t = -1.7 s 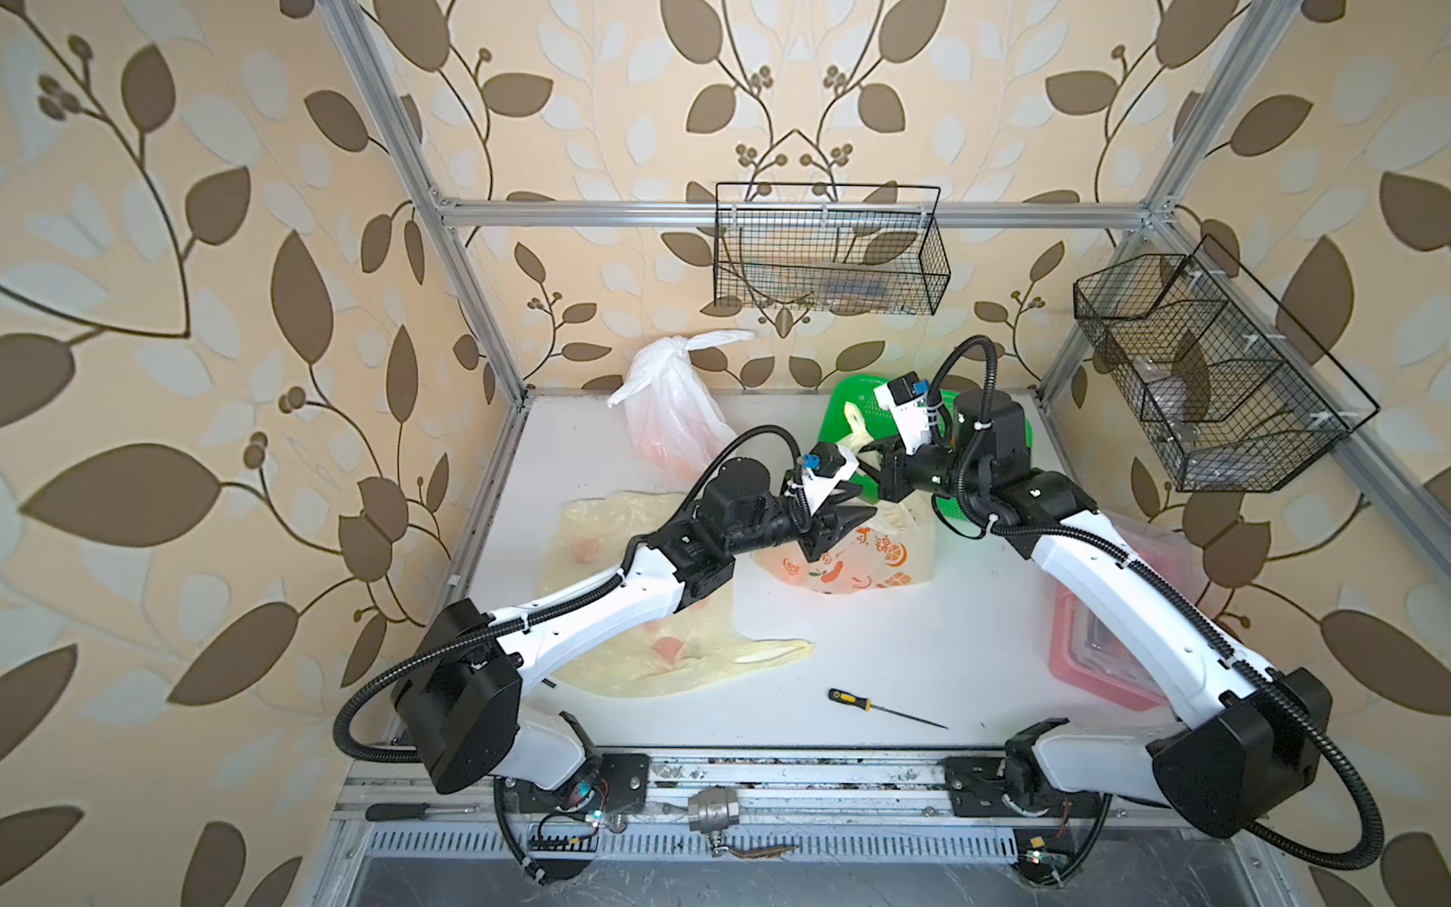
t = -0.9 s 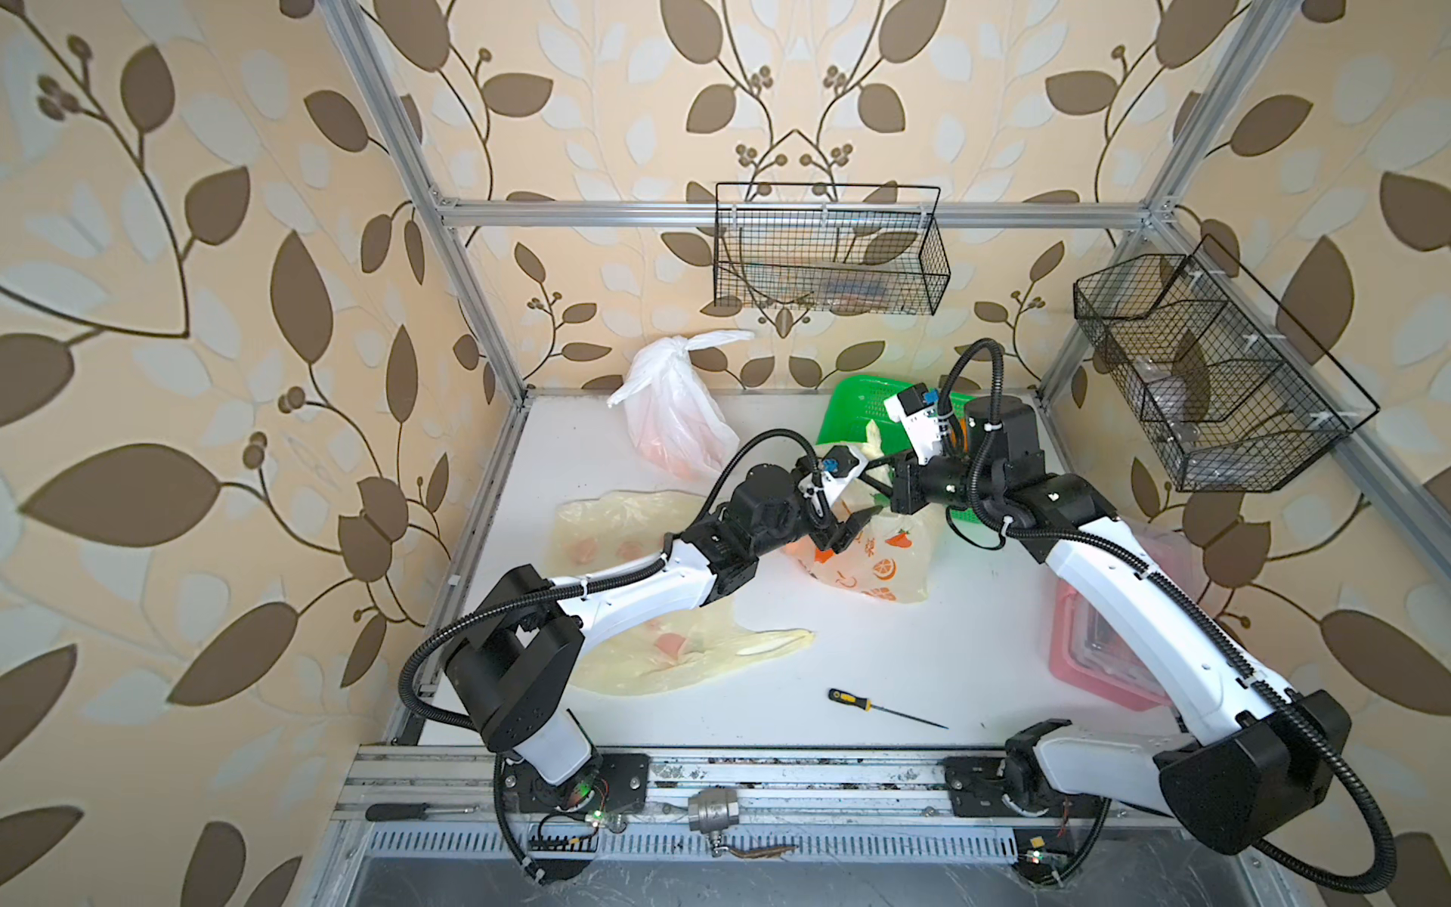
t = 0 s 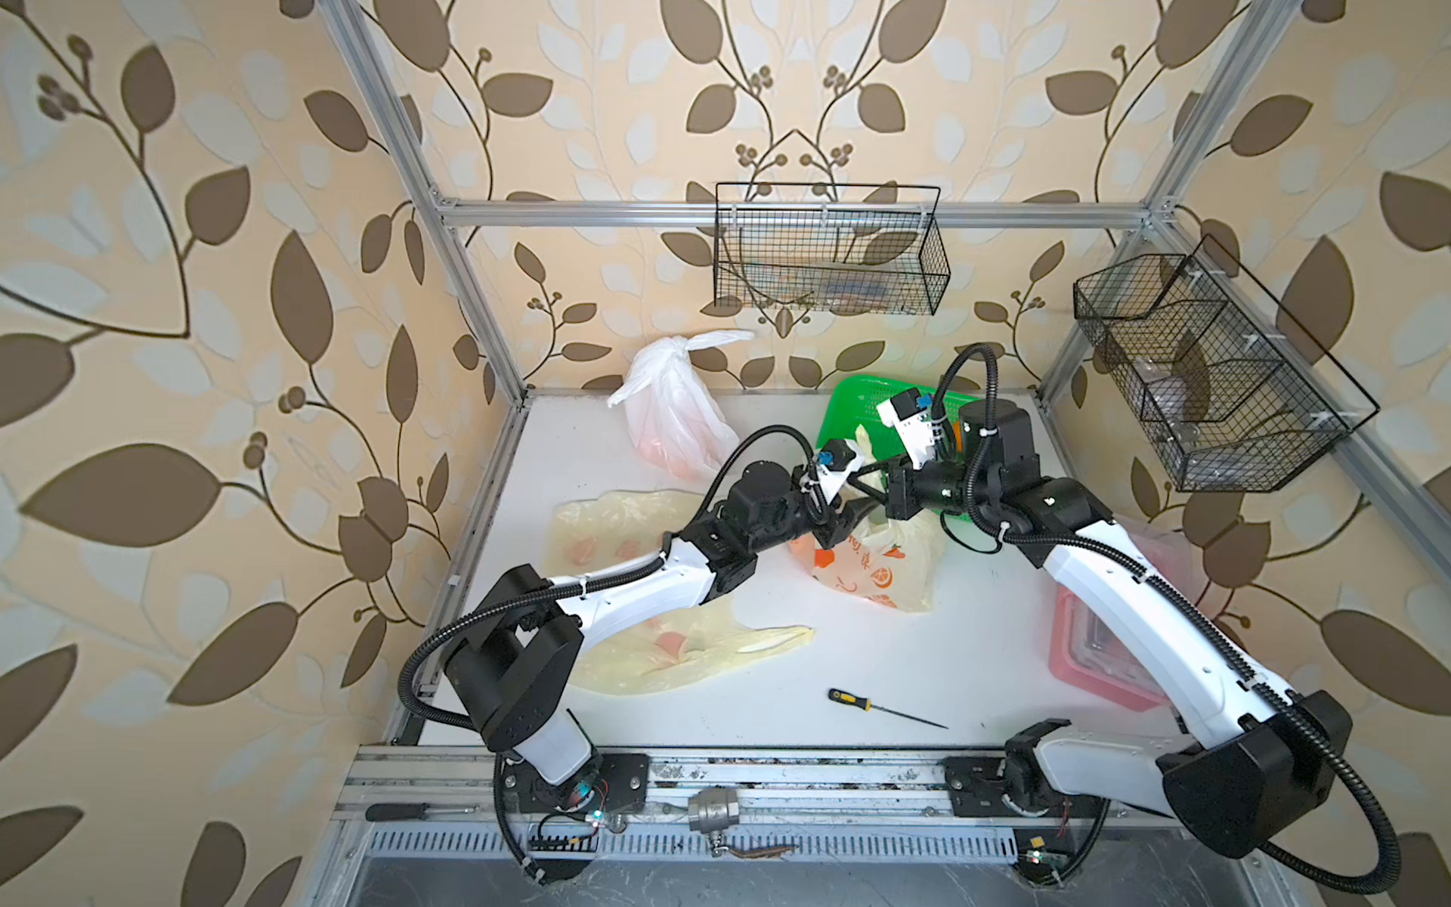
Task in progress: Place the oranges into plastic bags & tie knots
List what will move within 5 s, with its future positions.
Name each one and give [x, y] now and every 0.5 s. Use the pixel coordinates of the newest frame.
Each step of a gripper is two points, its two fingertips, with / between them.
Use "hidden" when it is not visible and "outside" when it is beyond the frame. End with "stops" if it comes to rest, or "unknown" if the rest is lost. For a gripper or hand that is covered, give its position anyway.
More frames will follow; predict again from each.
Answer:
yellow plastic bag with orange print: [868, 549] [874, 556] [877, 556] [877, 556] [877, 556] [871, 554] [838, 545] [818, 550] [828, 571] [848, 566] [847, 565]
robot's left gripper: [859, 473]/[880, 499] [869, 481]/[870, 483] [870, 479]/[871, 480] [870, 479]/[871, 481] [870, 480]/[871, 481] [870, 480]/[871, 481] [828, 462]/[830, 463] [773, 486]/[775, 486] [816, 496]/[818, 497] [838, 497]/[839, 497] [839, 488]/[840, 489]
robot's right gripper: [849, 477]/[850, 477] [846, 478]/[863, 469] [896, 428]/[921, 432] [867, 418]/[881, 433] [857, 416]/[864, 424] [857, 423]/[860, 427] [881, 429]/[883, 429] [902, 436]/[904, 436] [860, 431]/[861, 430] [904, 423]/[906, 423] [914, 429]/[916, 428]

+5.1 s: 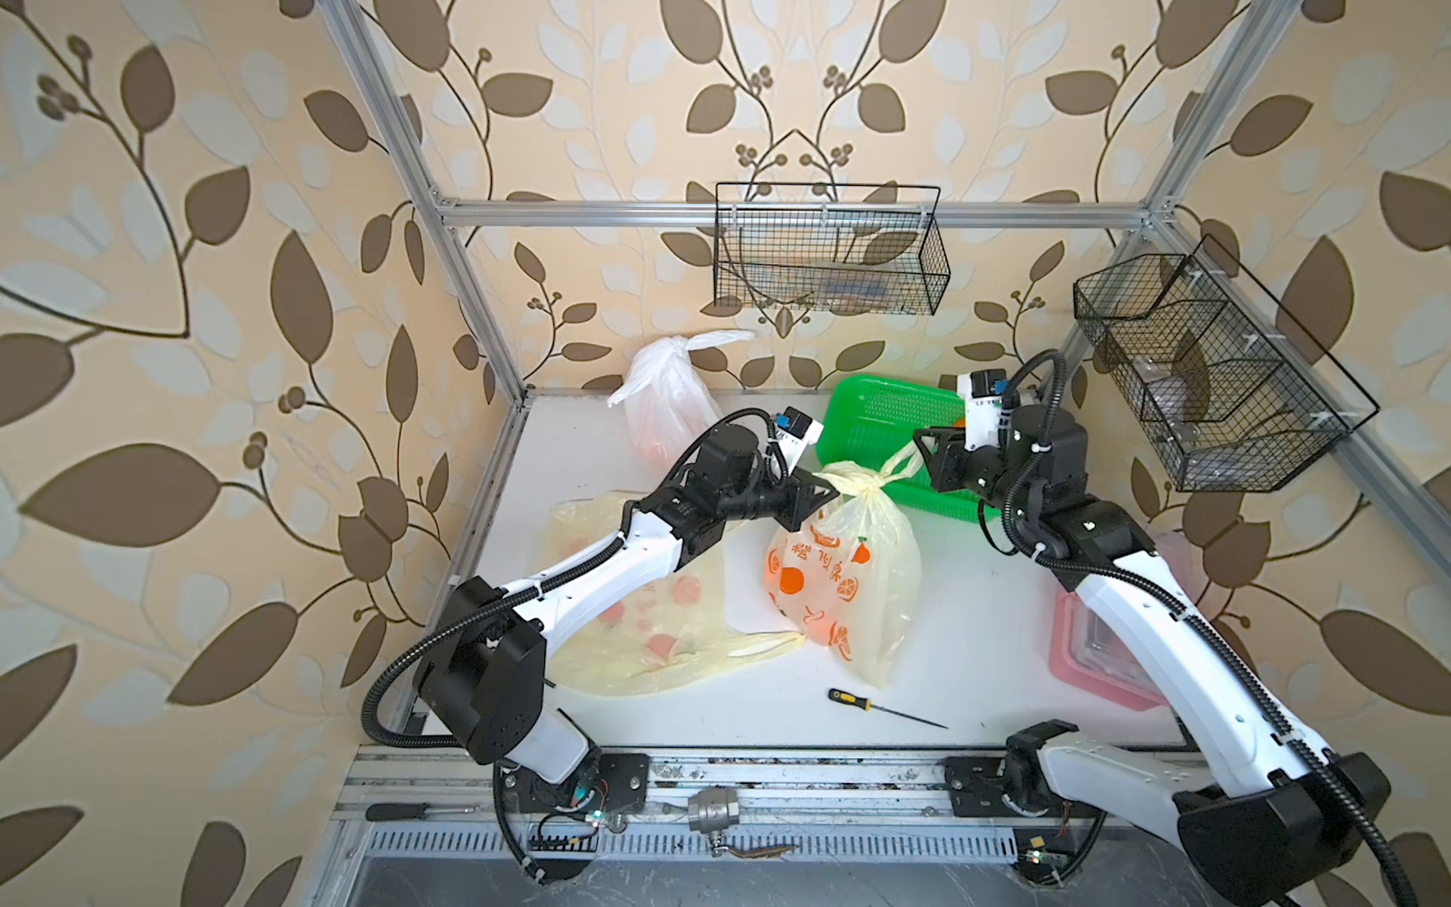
yellow plastic bag with orange print: [846, 565] [848, 565] [848, 561] [846, 559] [849, 553] [850, 544] [858, 536] [846, 549] stops
robot's left gripper: [836, 489]/[837, 489] [835, 488]/[836, 489] [837, 487]/[838, 488] [811, 479]/[834, 492] [795, 471]/[819, 486] [814, 486]/[830, 492] [805, 472]/[824, 478] [812, 473]/[834, 486] [811, 472]/[823, 497] [826, 479]/[836, 503] [833, 495]/[839, 511]
robot's right gripper: [914, 434]/[929, 432] [893, 464]/[940, 464] [849, 471]/[875, 479] [851, 470]/[852, 471] [858, 459]/[859, 459] [854, 458]/[855, 458] [854, 459]/[855, 459] [850, 461]/[851, 461] [849, 468]/[850, 468] stops

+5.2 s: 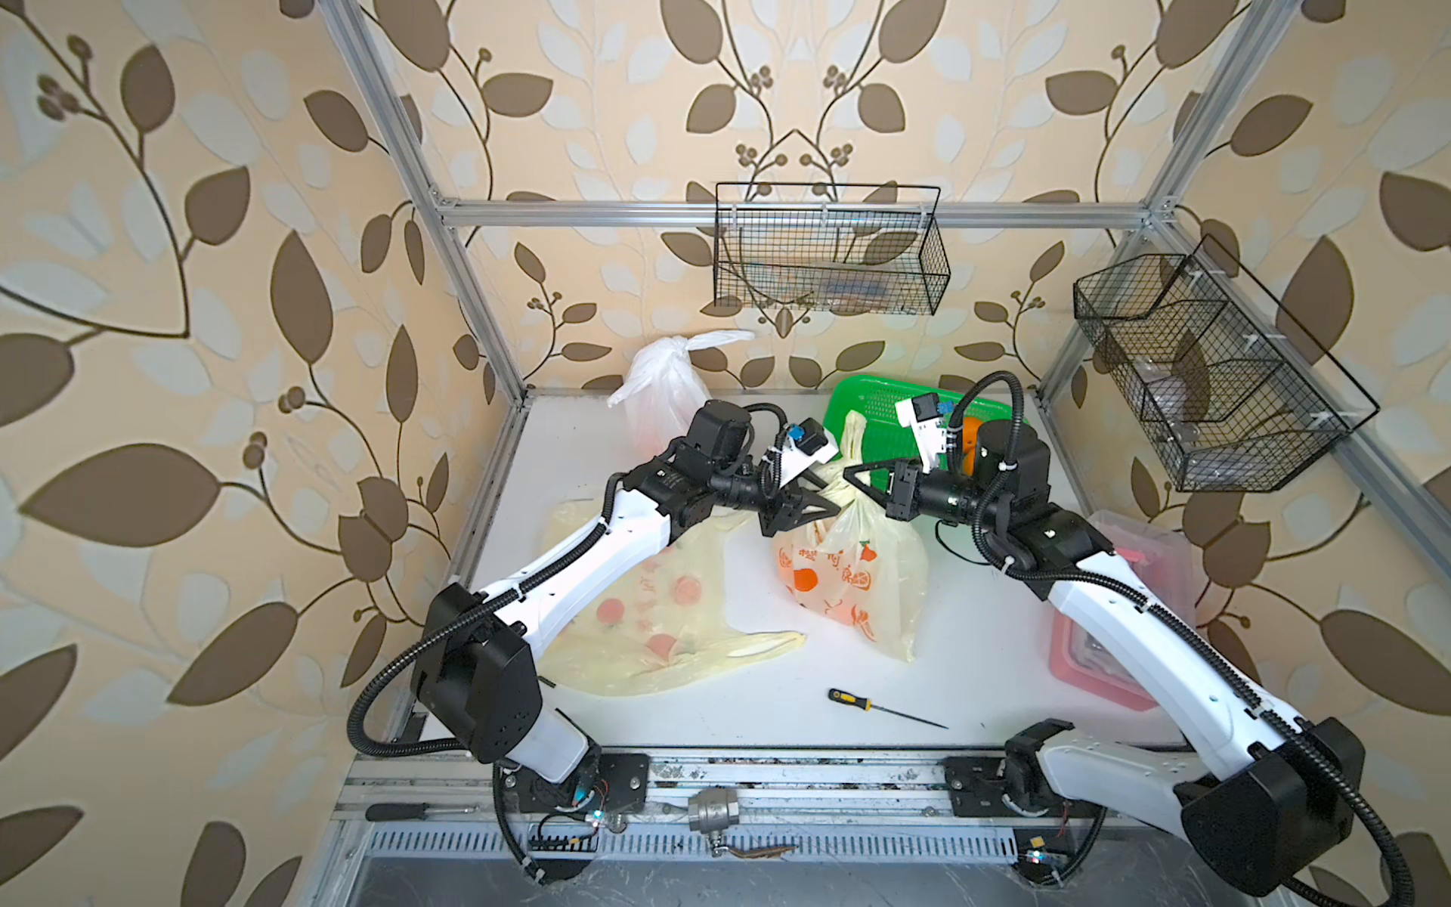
robot's left gripper: [834, 496]/[839, 512] [835, 509]/[835, 511] [830, 511]/[830, 512] [829, 506]/[829, 508] [807, 503]/[808, 504] [807, 511]/[808, 513] [812, 515]/[812, 516] [811, 510]/[815, 517] [802, 505]/[811, 524] [801, 512]/[810, 532] [802, 518]/[810, 534]
robot's right gripper: [845, 473]/[846, 472] [843, 475]/[844, 474] [838, 464]/[863, 465] [833, 433]/[849, 446] [860, 438]/[862, 438] [869, 445]/[871, 445] [846, 470]/[867, 467] [822, 490]/[823, 490] stops

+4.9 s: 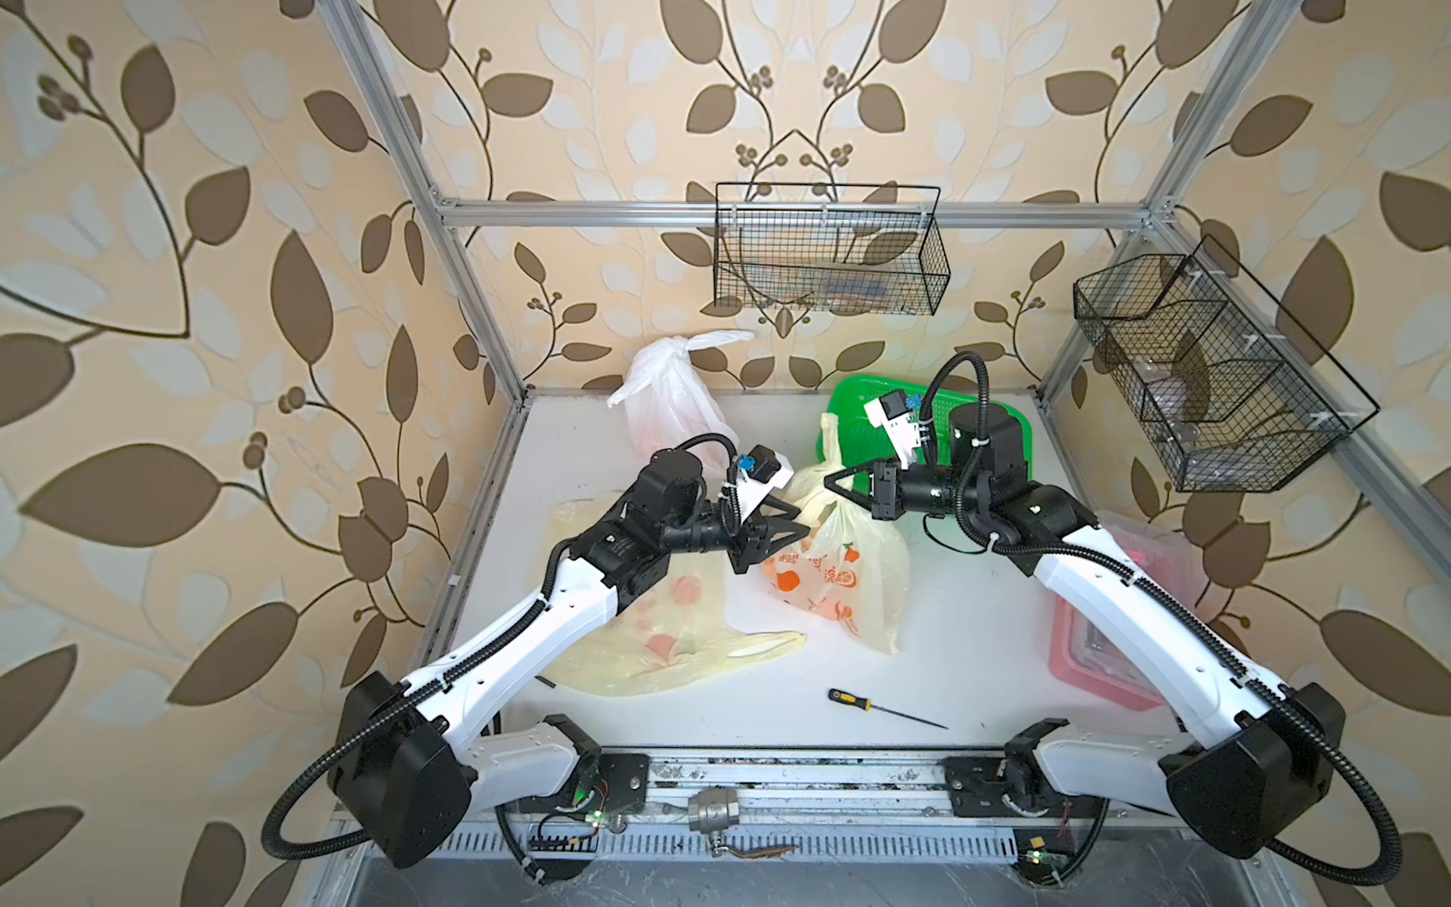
yellow plastic bag with orange print: [837, 553] [845, 547] [833, 554] [831, 556] [830, 556] [829, 554] [822, 544] [809, 528] [815, 546] [816, 551] [784, 543]
robot's left gripper: [800, 515]/[808, 531] [813, 522]/[819, 534] [816, 518]/[817, 519] [816, 518]/[817, 519] [816, 520]/[817, 521] [815, 522]/[815, 523] [774, 481]/[775, 482] [725, 495]/[727, 495] [674, 490]/[731, 495] [774, 465]/[830, 485] [796, 496]/[818, 506]
robot's right gripper: [826, 481]/[827, 481] [824, 480]/[825, 480] [825, 479]/[826, 478] [827, 443]/[847, 447] [800, 414]/[816, 427] [795, 420]/[804, 427] [860, 415]/[862, 415] [913, 439]/[915, 439] [909, 434]/[969, 442] [905, 476]/[951, 481] [905, 479]/[946, 483]

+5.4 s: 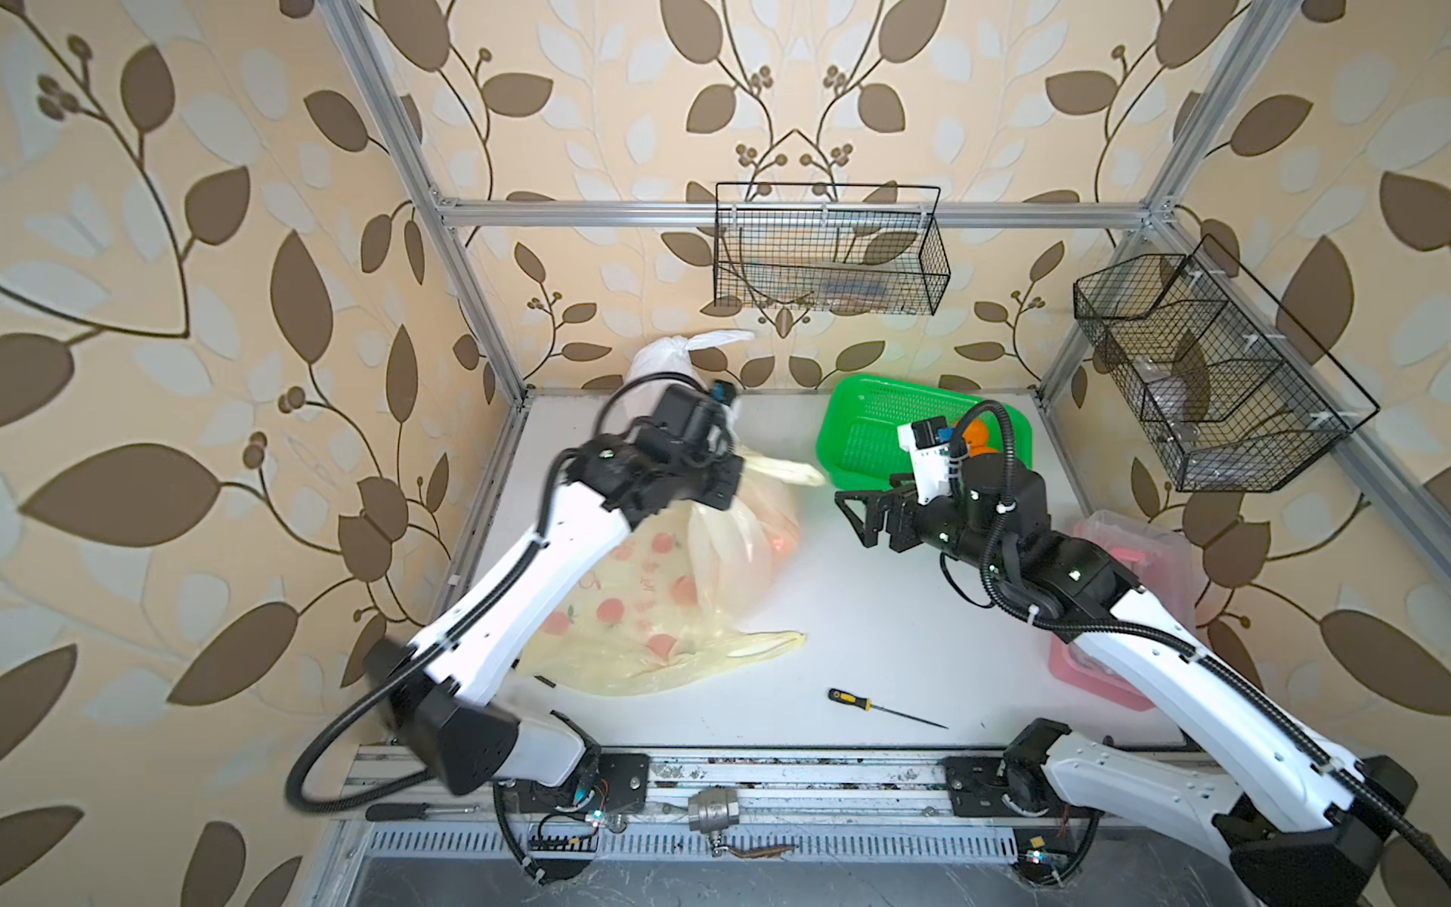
yellow plastic bag with orange print: [741, 533] [598, 450] [576, 432] stops
yellow plastic bag with orange print: [642, 596] [642, 596] [642, 596] [642, 596] [642, 596] [642, 596] [642, 596] [642, 596] [640, 598] [715, 575] [803, 533]
robot's left gripper: [723, 472]/[725, 473] [550, 400]/[552, 400] [543, 350]/[545, 350] [546, 379]/[583, 377] [558, 483]/[609, 454] [674, 542]/[731, 536] [692, 555]/[722, 553] [690, 564]/[712, 564] [693, 565]/[694, 565] [752, 511]/[753, 511] [810, 476]/[811, 476]
robot's right gripper: [838, 496]/[889, 480] [760, 488]/[812, 464] [765, 502]/[817, 481] [781, 505]/[836, 488] [775, 547]/[818, 544] [822, 514]/[853, 523] [827, 523]/[859, 532] [828, 523]/[859, 533] [887, 499]/[925, 514] [943, 447]/[982, 463] [959, 435]/[1010, 444]

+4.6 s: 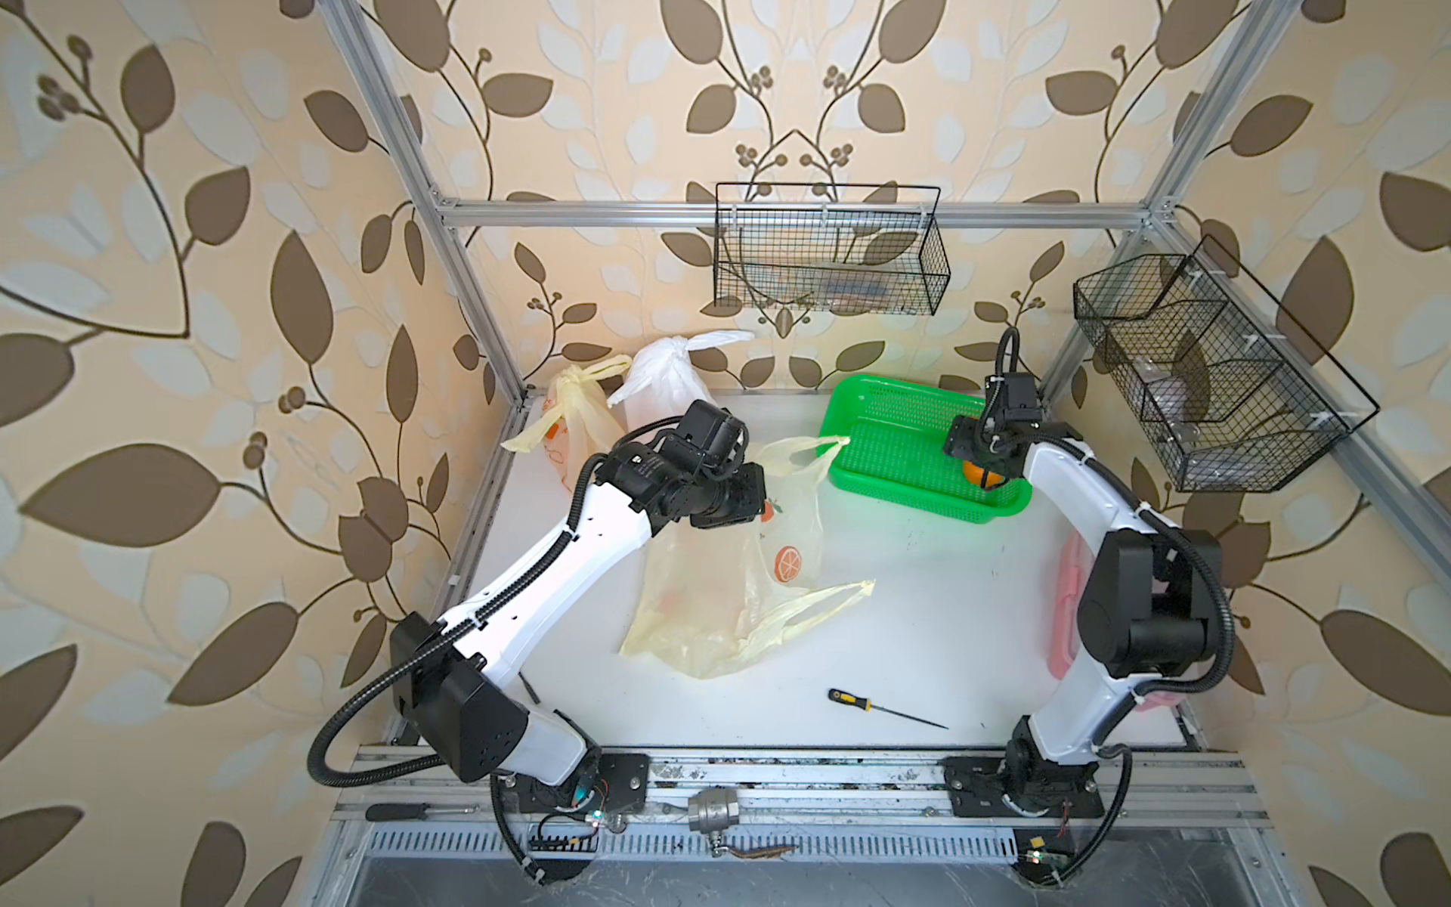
yellow plastic bag with orange print: [734, 569] [821, 524] [814, 514] [807, 503] [808, 513] [809, 522] [794, 524] [769, 522] [727, 526] stops
orange: [984, 467] [984, 467] [983, 466] [982, 465] [920, 453] [859, 442] [822, 471] [800, 526] [726, 516] [700, 511] [705, 508]
robot's left gripper: [759, 505]/[761, 505] [809, 477]/[810, 477] [793, 480]/[794, 480] [788, 469]/[789, 468] [794, 463]/[796, 463] [805, 462]/[807, 462] [791, 467]/[793, 466] [745, 469]/[746, 469] [723, 460]/[724, 459] [733, 464]/[734, 463] [745, 458]/[746, 457]
robot's right gripper: [952, 441]/[993, 456] [960, 439]/[1010, 448] [961, 458]/[1005, 465] [966, 458]/[1001, 464] [960, 410]/[997, 419] [844, 424]/[865, 421] [815, 458]/[842, 460] [769, 484]/[821, 469] [884, 434]/[940, 430] [937, 441]/[985, 456] [946, 420]/[992, 434]

